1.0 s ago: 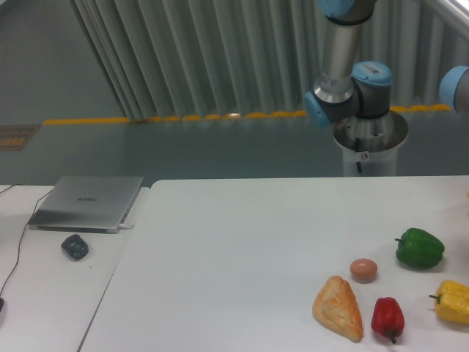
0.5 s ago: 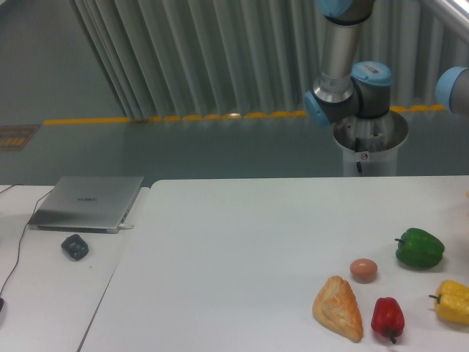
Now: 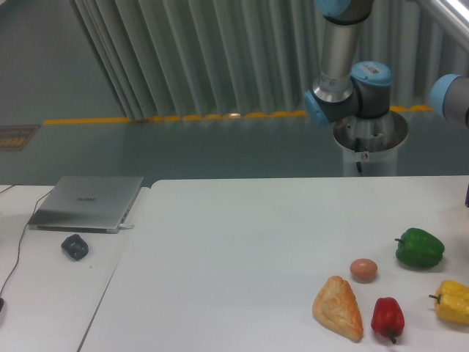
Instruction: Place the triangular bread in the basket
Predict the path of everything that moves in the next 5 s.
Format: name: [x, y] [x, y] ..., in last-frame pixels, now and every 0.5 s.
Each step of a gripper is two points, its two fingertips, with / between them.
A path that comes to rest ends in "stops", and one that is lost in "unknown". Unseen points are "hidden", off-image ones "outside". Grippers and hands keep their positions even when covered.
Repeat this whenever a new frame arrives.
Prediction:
gripper: outside outside outside/[468, 239] outside/[466, 240] outside/[432, 254] [384, 287]/[342, 270] [339, 294]/[303, 273] [356, 300]/[327, 277] [366, 303]/[336, 282] [358, 311]/[329, 288] [344, 305]/[341, 303]

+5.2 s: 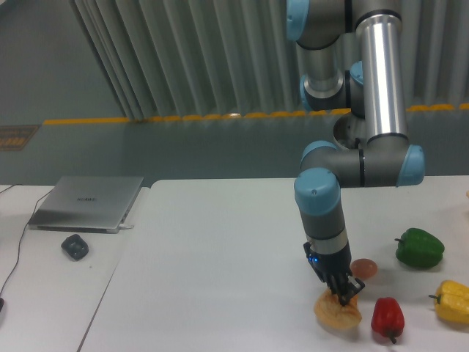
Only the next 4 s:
triangular bread: [338, 308] [364, 287] hidden hidden hidden hidden hidden hidden hidden
gripper: [343, 302]/[342, 301] [360, 285]/[359, 284] [439, 249]/[438, 248] outside outside outside outside outside outside/[464, 215]

